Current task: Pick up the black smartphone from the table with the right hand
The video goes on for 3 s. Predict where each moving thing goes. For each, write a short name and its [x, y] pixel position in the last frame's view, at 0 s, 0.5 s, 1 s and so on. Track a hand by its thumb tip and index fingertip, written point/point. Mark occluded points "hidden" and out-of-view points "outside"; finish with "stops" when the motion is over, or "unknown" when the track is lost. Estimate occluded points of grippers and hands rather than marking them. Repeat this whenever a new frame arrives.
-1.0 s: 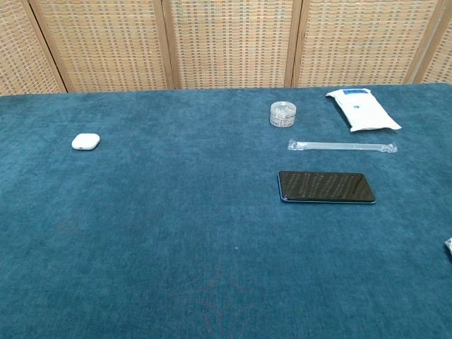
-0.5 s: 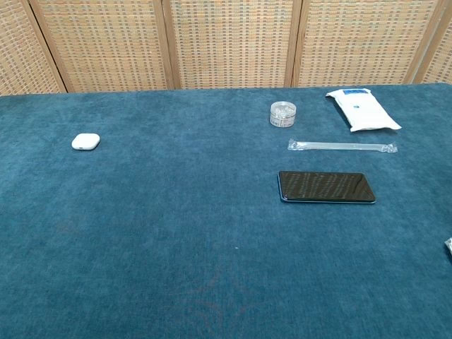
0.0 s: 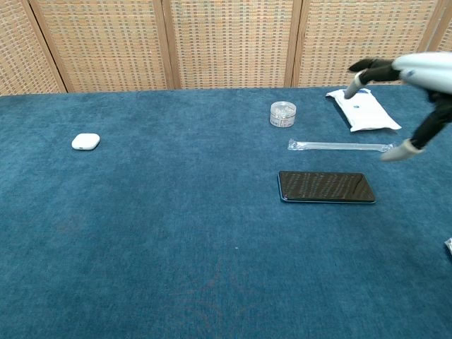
black smartphone: [326, 187] [326, 187] [326, 187] [324, 187] [314, 181] [306, 168] [315, 156]
robot hand: [382, 158]/[347, 97] [318, 203]/[300, 158] [306, 204]/[293, 165] [298, 205]/[289, 169] [289, 197]/[282, 160] [286, 173]/[284, 134] [311, 157]/[316, 113]

